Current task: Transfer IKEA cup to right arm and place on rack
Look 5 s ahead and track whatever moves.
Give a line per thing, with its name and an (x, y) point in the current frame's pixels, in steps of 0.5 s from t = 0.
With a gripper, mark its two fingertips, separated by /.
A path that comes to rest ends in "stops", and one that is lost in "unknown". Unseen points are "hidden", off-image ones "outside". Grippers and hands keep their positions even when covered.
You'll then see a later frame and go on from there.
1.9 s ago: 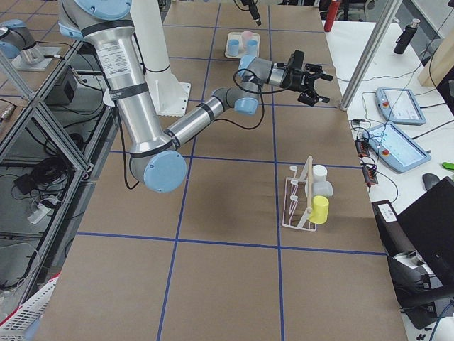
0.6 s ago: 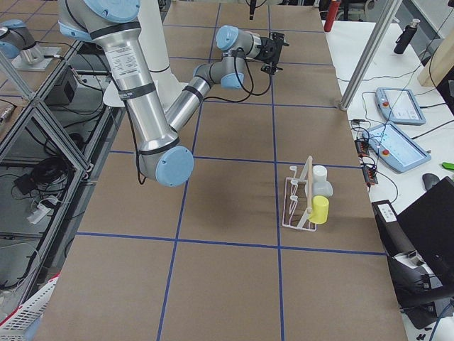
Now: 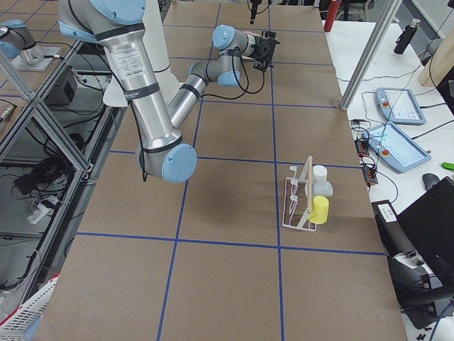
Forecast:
pink cup: (247, 38) (247, 38) (247, 38) (247, 38) (247, 38) (250, 33) (256, 20) (269, 7) (276, 12) (280, 22) (277, 23)
robot's left gripper: (253, 17)/(251, 24) (252, 19)/(252, 26) (252, 23)/(251, 30) (250, 27)/(249, 34) (248, 30)/(246, 37) (247, 32)/(247, 33) (255, 16)/(255, 16) outside (276, 2)/(276, 2) (274, 20)/(275, 20) (272, 23)/(272, 22)
robot's right gripper: (278, 45)/(272, 66) (276, 45)/(270, 66) (275, 45)/(270, 66) (275, 46)/(269, 67) (275, 47)/(269, 68) (275, 47)/(269, 68) (274, 47)/(268, 67) (271, 46)/(265, 66) (268, 44)/(263, 64) (264, 37)/(258, 57) (266, 32)/(260, 51)

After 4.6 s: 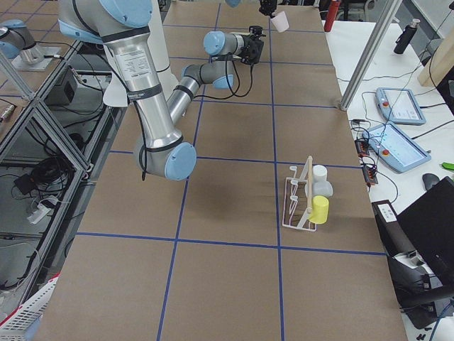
pink cup: (280, 22) (276, 23) (272, 23) (268, 28) (265, 34) (263, 35) (262, 37) (265, 40) (275, 55) (285, 70) (288, 96)
robot's left gripper: (273, 22)/(274, 22) (271, 22)/(271, 22) (264, 27)/(264, 27) (259, 32)/(259, 32) (255, 36)/(255, 36) (252, 37)/(253, 37) (251, 39)/(252, 38) (249, 41)/(254, 33) (246, 45)/(255, 28) (249, 47)/(252, 33) (255, 42)/(256, 32)
robot's right gripper: (264, 35)/(258, 56) (267, 30)/(260, 50) (267, 28)/(261, 48) (268, 26)/(261, 46) (269, 26)/(261, 46) (268, 27)/(260, 46) (267, 29)/(262, 44) (269, 30)/(264, 44) (277, 36)/(273, 51) (288, 59)/(286, 75) (303, 78)/(301, 94)

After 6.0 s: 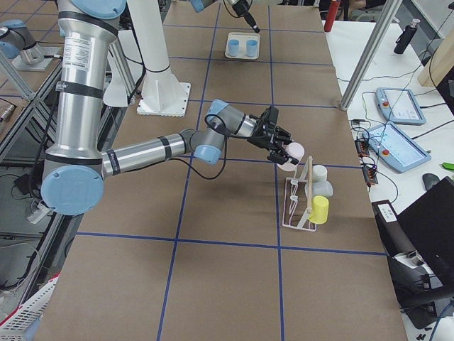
pink cup: (291, 156) (294, 171) (298, 185) (300, 194) (299, 195) (297, 194) (296, 198) (295, 201) (294, 203) stops
robot's right gripper: (297, 155)/(296, 168) (295, 182)/(295, 197) (305, 187)/(306, 202) (307, 187)/(308, 202) (306, 187)/(307, 202) (303, 186)/(304, 200) (301, 192)/(303, 206) (301, 194)/(302, 208) (302, 193)/(303, 209) (303, 191)/(304, 210) (305, 181)/(306, 200)

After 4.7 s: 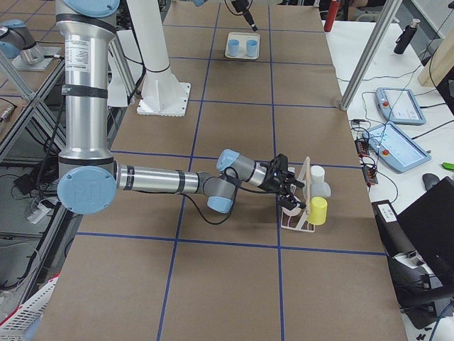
light blue cup: (233, 48) (233, 48) (233, 48) (233, 48) hidden hidden hidden hidden hidden hidden (239, 21)
robot's left gripper: (255, 27)/(256, 30) (256, 21)/(257, 25) (260, 13)/(260, 19) (255, 11)/(255, 18) (248, 17)/(249, 24) (240, 30)/(242, 36) (234, 33)/(236, 40) (232, 35)/(234, 42) (231, 39)/(232, 44) (231, 41)/(231, 41) (238, 18)/(238, 19)
robot's right gripper: (303, 188)/(305, 207) (306, 172)/(309, 192) (310, 139)/(311, 160) (305, 104)/(305, 125) (293, 76)/(289, 97) (284, 64)/(279, 85) (278, 62)/(273, 82) stops

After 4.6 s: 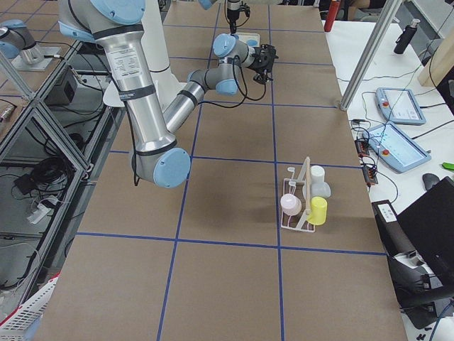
light blue cup: hidden (241, 21) (255, 20) (269, 19) (267, 21) (261, 23) (257, 30) (254, 35) (255, 38) (255, 41) (254, 42)
robot's left gripper: (232, 38)/(232, 38) (238, 15)/(238, 15) (246, 10)/(246, 10) (264, 16)/(264, 16) (268, 20)/(268, 20) (255, 29)/(256, 28) (247, 35)/(248, 34) (249, 42)/(249, 41) (249, 43)/(250, 42) (248, 44)/(249, 44) (247, 46)/(248, 46)
robot's right gripper: (277, 59)/(272, 79) (276, 59)/(271, 79) (274, 59)/(269, 80) (269, 49)/(264, 70) (266, 38)/(259, 58) (263, 34)/(257, 54) (262, 34)/(256, 54) stops

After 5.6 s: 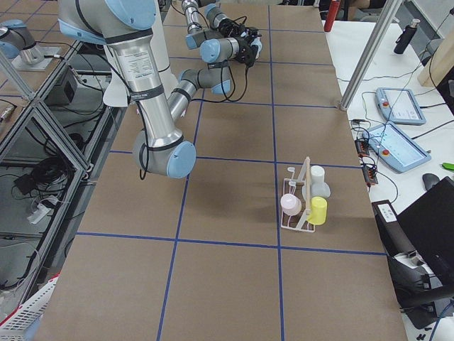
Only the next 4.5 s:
light blue cup: (253, 44) (257, 46) (262, 56) (271, 88) (281, 120) (280, 146) (274, 170) (281, 170) (288, 168) (294, 167)
robot's left gripper: (245, 48)/(245, 47) (242, 52)/(247, 41) (239, 54)/(247, 36) (242, 60)/(246, 46) (246, 64)/(247, 55) (248, 50)/(249, 50) (255, 36)/(255, 41) (256, 31)/(256, 37) stops
robot's right gripper: (260, 36)/(255, 52) (260, 36)/(256, 51) (271, 43)/(267, 58) (287, 74)/(285, 90) (294, 109)/(292, 125) (289, 142)/(287, 156) (284, 165)/(284, 175) (295, 152)/(295, 162) (300, 154)/(300, 165) (304, 161)/(303, 172)

